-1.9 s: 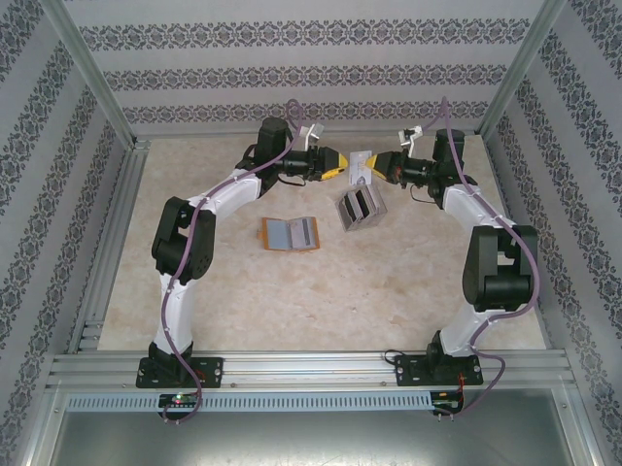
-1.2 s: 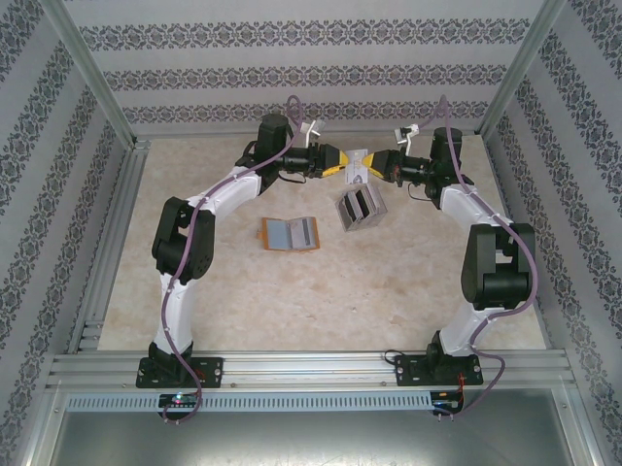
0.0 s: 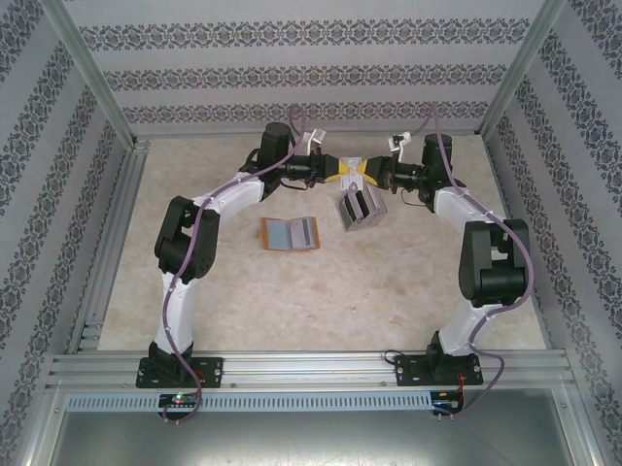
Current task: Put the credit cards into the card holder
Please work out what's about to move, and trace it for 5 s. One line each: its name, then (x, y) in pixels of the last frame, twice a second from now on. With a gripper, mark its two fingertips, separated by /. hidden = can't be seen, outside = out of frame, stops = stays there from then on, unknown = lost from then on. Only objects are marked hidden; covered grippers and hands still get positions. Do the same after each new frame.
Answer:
white credit card: (350, 173) (327, 200) (302, 221) (289, 229) (286, 232) (288, 234) (292, 233) stops
robot's left gripper: (346, 171)/(346, 171) (318, 198)/(318, 197) (298, 220)/(298, 220) (282, 223)/(282, 223) (279, 227)/(280, 227) (280, 231)/(280, 230) (281, 231)/(282, 230) (281, 232)/(282, 232) (283, 233)/(283, 232) stops
robot's right gripper: (358, 169)/(358, 170) (345, 183)/(347, 186) (321, 210)/(325, 212) (308, 225)/(312, 226) (309, 232)/(313, 233) stops

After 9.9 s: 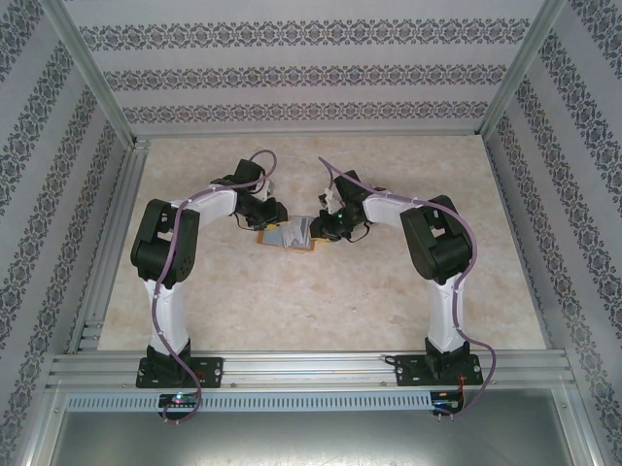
white credit card: (293, 233) (295, 233) (299, 232) (301, 232) (301, 232) (301, 231) (299, 227) (296, 220) (295, 219) hidden (298, 223)
robot's left gripper: (279, 224)/(286, 222) (279, 226)/(286, 223) (287, 221)/(289, 221) (291, 223)/(294, 222) (293, 214)/(299, 212) (292, 200)/(299, 197) (282, 217)/(289, 214) (274, 219)/(281, 217) (277, 216)/(284, 214) (286, 207)/(293, 204) (296, 179)/(302, 175)
robot's right gripper: (311, 238)/(315, 239) (311, 238)/(315, 239) (312, 238)/(316, 239) (312, 239)/(316, 240) (314, 239)/(318, 240) (302, 245)/(306, 246) (302, 252)/(306, 252) (307, 238)/(311, 239) (301, 241)/(305, 241) (293, 239)/(297, 240) (341, 191)/(347, 193)

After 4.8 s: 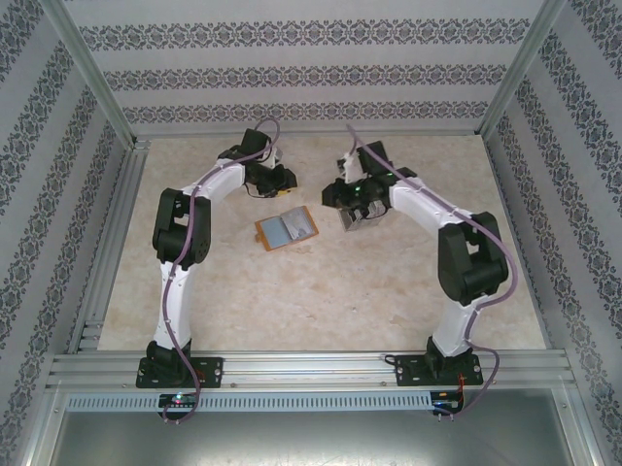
robot's left gripper: (289, 191)/(296, 188) (313, 178)/(320, 174) (335, 195)/(342, 191) (344, 206)/(351, 203) stops
robot's right gripper: (320, 204)/(325, 205) (365, 189)/(372, 192) (376, 187)/(383, 189) (375, 187)/(383, 189) (368, 190)/(377, 191) (368, 192)/(379, 193) (365, 196)/(376, 197) (364, 195)/(375, 196) (364, 193)/(374, 194) (367, 193)/(373, 193) (373, 189)/(375, 190)

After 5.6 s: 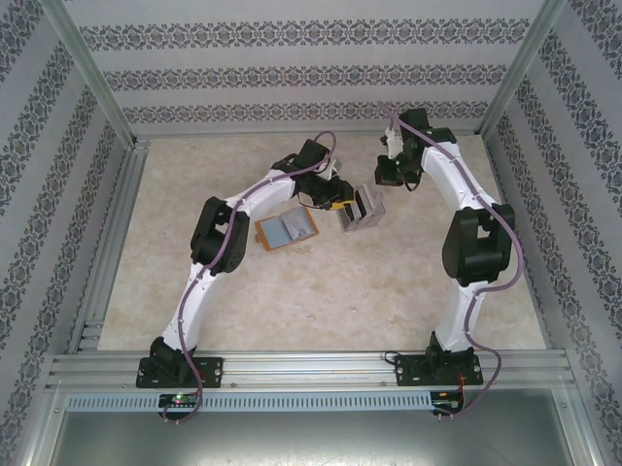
pink floral credit card: (375, 190) (374, 182) (351, 180) (323, 196) (299, 215) (292, 223) (292, 225) (295, 230) stops
robot's left gripper: (346, 204)/(353, 201) (328, 198)/(336, 194) (296, 204)/(304, 201) (257, 229)/(265, 224) (251, 241)/(259, 235) (256, 239)/(263, 233) (257, 239)/(264, 234) (258, 237)/(265, 232) (263, 230)/(269, 225) (267, 212)/(274, 207) (274, 198)/(280, 193)
robot's right gripper: (378, 183)/(379, 183) (378, 173)/(380, 174) (353, 176)/(354, 177) (325, 193)/(326, 193) (298, 209)/(299, 209) (292, 213)/(294, 214) (292, 218)/(294, 218) (290, 220)/(292, 220) (291, 229)/(292, 230) (293, 226)/(294, 226) (296, 222)/(297, 222)

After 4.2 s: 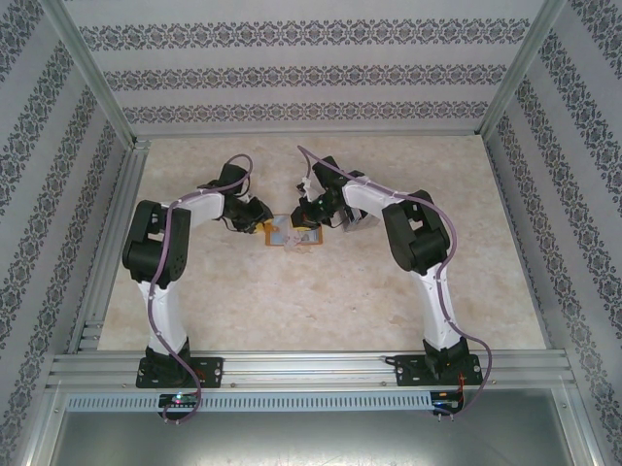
robot's left gripper: (264, 225)/(271, 221) (268, 204)/(275, 200) (280, 202)/(286, 197) (286, 226)/(292, 221) (272, 221)/(279, 218) (264, 220)/(275, 218) (267, 222)/(281, 224) (261, 225)/(273, 227) (268, 223)/(269, 223) (261, 227)/(261, 227) (262, 229)/(262, 229)

